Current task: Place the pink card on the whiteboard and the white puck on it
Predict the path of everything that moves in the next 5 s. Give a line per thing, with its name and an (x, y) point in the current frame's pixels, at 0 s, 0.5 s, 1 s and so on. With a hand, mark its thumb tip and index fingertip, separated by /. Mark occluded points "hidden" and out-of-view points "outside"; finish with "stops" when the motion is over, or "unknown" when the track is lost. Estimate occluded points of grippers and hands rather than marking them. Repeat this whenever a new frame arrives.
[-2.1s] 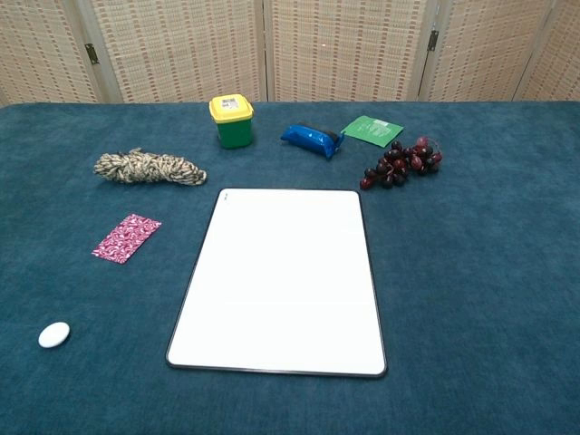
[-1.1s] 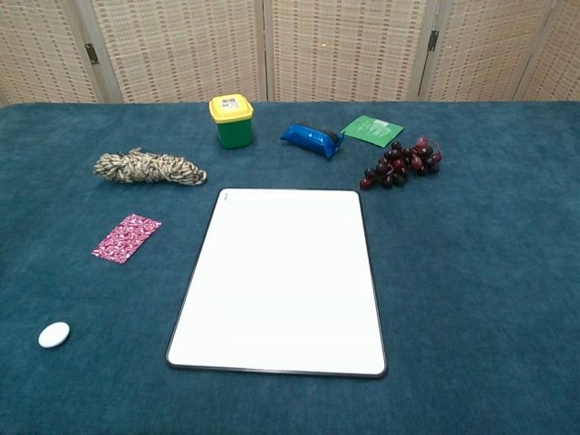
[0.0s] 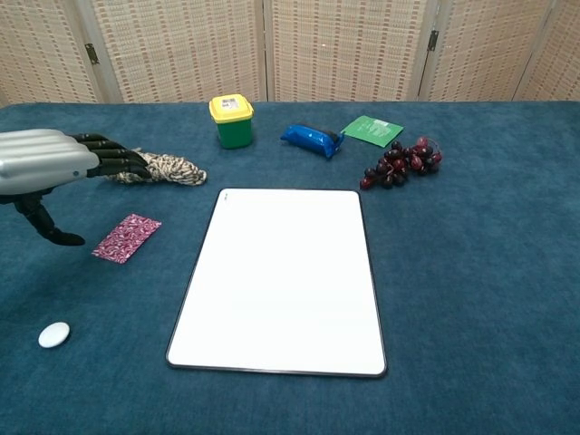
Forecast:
pink patterned card: (127, 238) (127, 238) (127, 238) (127, 238) (128, 238) (128, 237) (142, 229) (198, 229) (240, 247) (259, 265) (259, 265)
left robot hand: (83, 242)/(149, 176) (96, 253)/(158, 204) (100, 258)/(159, 213) (101, 261)/(156, 218) (102, 260)/(154, 218) (104, 257)/(152, 218) (118, 250)/(166, 212) (173, 249)/(225, 212) (206, 258)/(265, 217) (203, 268)/(267, 225) (132, 285)/(195, 248)

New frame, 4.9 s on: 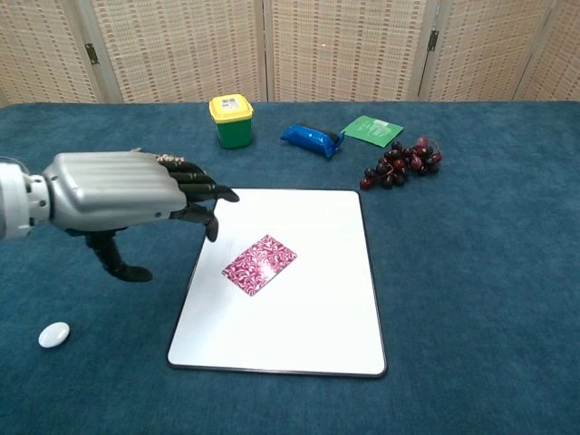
white puck: (54, 334) (54, 334) (54, 334) (54, 334) (54, 334) (55, 334) (55, 334) (68, 308) (148, 264) (229, 250) (264, 249)
left robot hand: (150, 276)/(212, 240) (60, 319)/(128, 282) (27, 335)/(88, 301) (30, 344)/(81, 307) (30, 349)/(76, 316) (38, 344)/(72, 319) (43, 347)/(71, 327) (58, 321)/(84, 301) (139, 276)/(163, 257) (220, 262)/(243, 244) (257, 261)/(277, 243)

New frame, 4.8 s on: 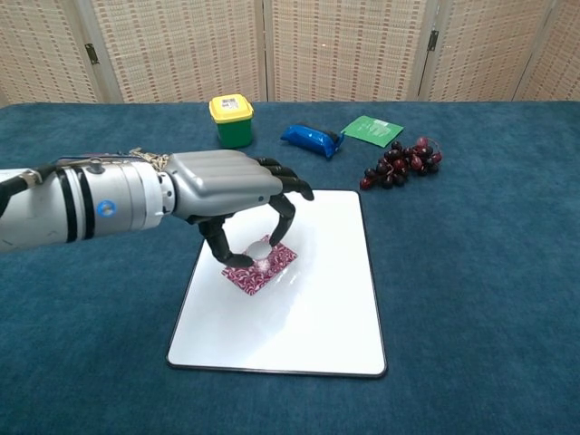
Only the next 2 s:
white puck: (259, 250) (272, 248) (268, 254) (265, 258) (265, 258)
left robot hand: (251, 262)/(272, 244) (266, 260)/(285, 242) (253, 249)/(290, 209) (215, 228)/(263, 172) (108, 185)/(140, 129)

